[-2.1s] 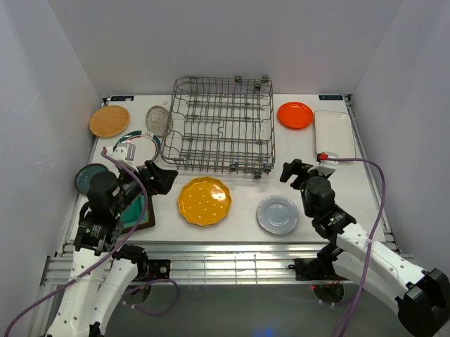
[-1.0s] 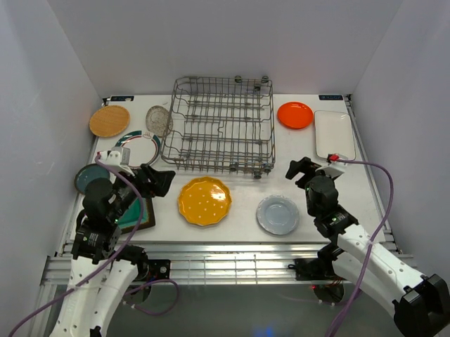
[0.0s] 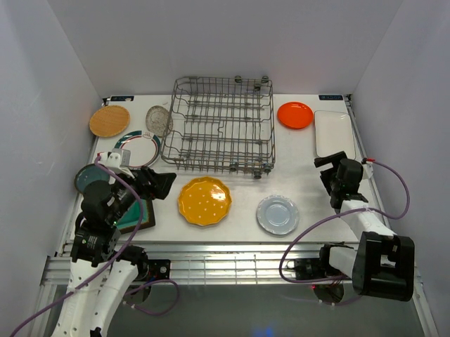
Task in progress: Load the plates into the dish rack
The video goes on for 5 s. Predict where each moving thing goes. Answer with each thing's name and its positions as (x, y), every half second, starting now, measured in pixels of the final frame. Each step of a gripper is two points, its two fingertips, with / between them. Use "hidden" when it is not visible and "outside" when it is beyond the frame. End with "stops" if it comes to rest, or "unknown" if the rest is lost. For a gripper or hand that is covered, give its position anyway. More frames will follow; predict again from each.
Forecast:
white rectangular plate: (335, 135) (335, 135) (335, 135) (335, 134) (334, 133) (333, 129) (330, 129) (325, 132) (327, 136) (328, 127) (318, 116)
robot's right gripper: (317, 159)/(326, 178) (325, 151)/(332, 171) (331, 152)/(337, 171) (333, 151)/(337, 169) (333, 144)/(337, 160) (333, 147)/(334, 155) (333, 150)/(334, 151) (330, 158)/(330, 159) (332, 158)/(332, 159) (338, 150)/(338, 151) (330, 138)/(331, 139)

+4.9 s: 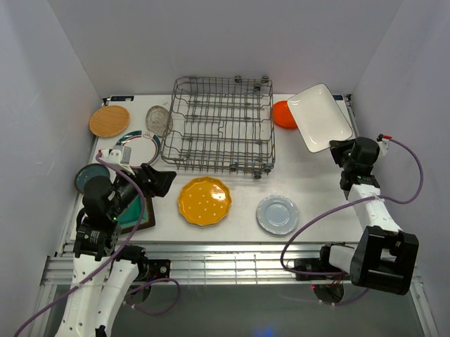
white rectangular plate: (320, 117) (303, 111) (287, 106) (270, 107) (267, 105) (271, 94) (274, 92) (274, 96) (272, 100) (268, 103) (265, 94)
robot's right gripper: (332, 141)/(333, 142) (318, 130)/(319, 131) (300, 122)/(301, 122) (290, 113)/(291, 113) (285, 99)/(286, 99) (286, 80)/(288, 81) (288, 73)/(290, 73) (286, 77)/(287, 77) (282, 84)/(283, 83) (276, 86)/(277, 86) (272, 74)/(273, 74)

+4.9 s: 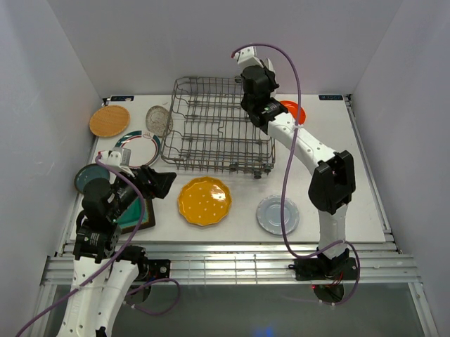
white rectangular plate: (265, 93) (265, 101) (266, 100) (267, 102) (267, 106) (269, 107) stops
robot's right gripper: (272, 73)/(273, 73) (272, 82)/(273, 82) (274, 81)/(274, 81) (274, 82)/(275, 82) (274, 88)/(274, 87) (278, 88)/(280, 87) (275, 89)/(286, 85) (269, 89)/(288, 83) (270, 81)/(297, 78) (298, 75)/(326, 81) (311, 90)/(329, 101)

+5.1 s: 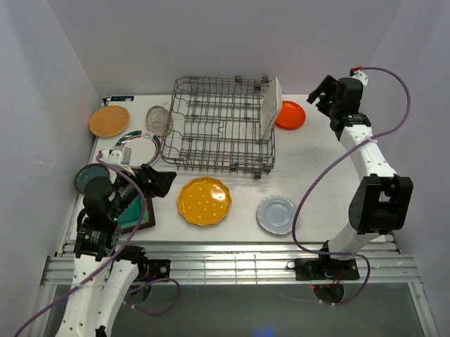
robot's right gripper: (310, 95)/(327, 106) (302, 107)/(316, 118) (296, 119)/(307, 130) (296, 116)/(305, 126) (294, 121)/(304, 131) (294, 121)/(303, 129) (295, 119)/(302, 126) (293, 119)/(300, 126) (294, 121)/(298, 126) (296, 125)/(297, 127) (300, 128)/(301, 130)

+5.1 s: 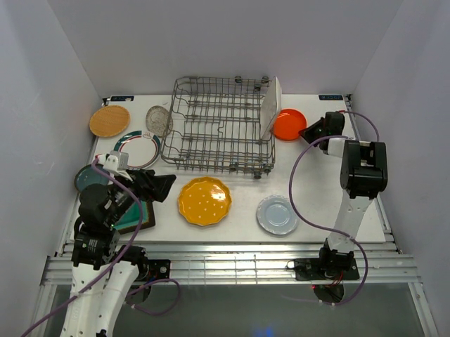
orange round plate: (288, 124) (291, 144) (295, 157) (298, 164) (298, 166) (298, 166) (298, 165) stops
robot's right gripper: (301, 132)/(302, 133) (304, 153)/(304, 155) (310, 169)/(311, 171) (310, 173)/(314, 178) (309, 174)/(314, 180) (311, 173)/(315, 178) (310, 173)/(314, 178) (310, 172)/(314, 177) (310, 172)/(314, 176) (310, 170)/(313, 174) (308, 169)/(311, 173)

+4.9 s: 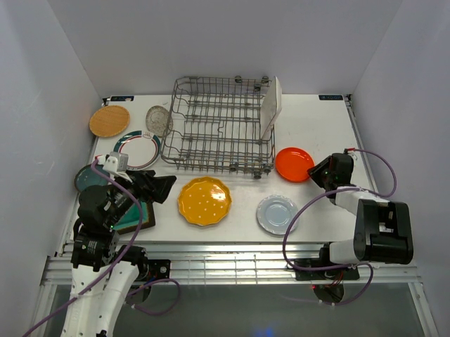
robot's right gripper: (308, 170)/(312, 173) (308, 161)/(312, 164) (307, 147)/(315, 152) (307, 154)/(318, 159) (305, 160)/(316, 164) (305, 161)/(316, 164) (309, 163)/(314, 164) (307, 162)/(317, 165) (304, 162)/(315, 166) (306, 162)/(311, 164) (309, 164)/(310, 164)

